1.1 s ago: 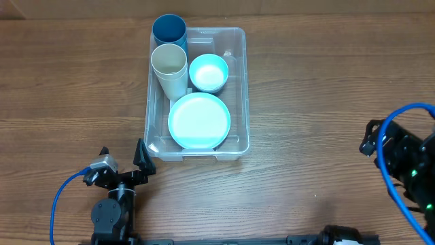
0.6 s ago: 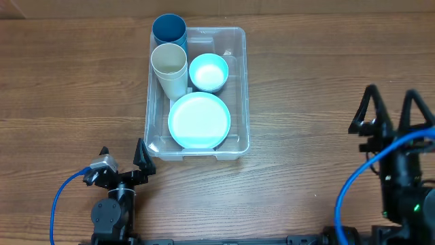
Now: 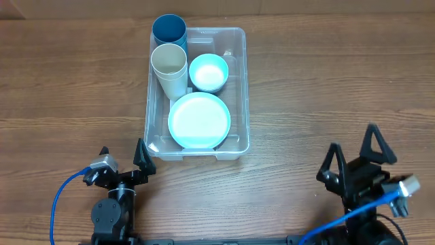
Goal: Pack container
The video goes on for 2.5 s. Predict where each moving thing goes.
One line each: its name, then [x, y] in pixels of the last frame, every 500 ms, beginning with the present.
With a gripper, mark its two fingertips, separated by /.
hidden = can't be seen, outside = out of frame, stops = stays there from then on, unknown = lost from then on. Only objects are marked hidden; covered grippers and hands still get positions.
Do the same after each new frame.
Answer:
robot's right gripper: [333, 141]/[368, 125] [321, 137]/[353, 127] [311, 134]/[341, 133] [311, 135]/[340, 138] stops

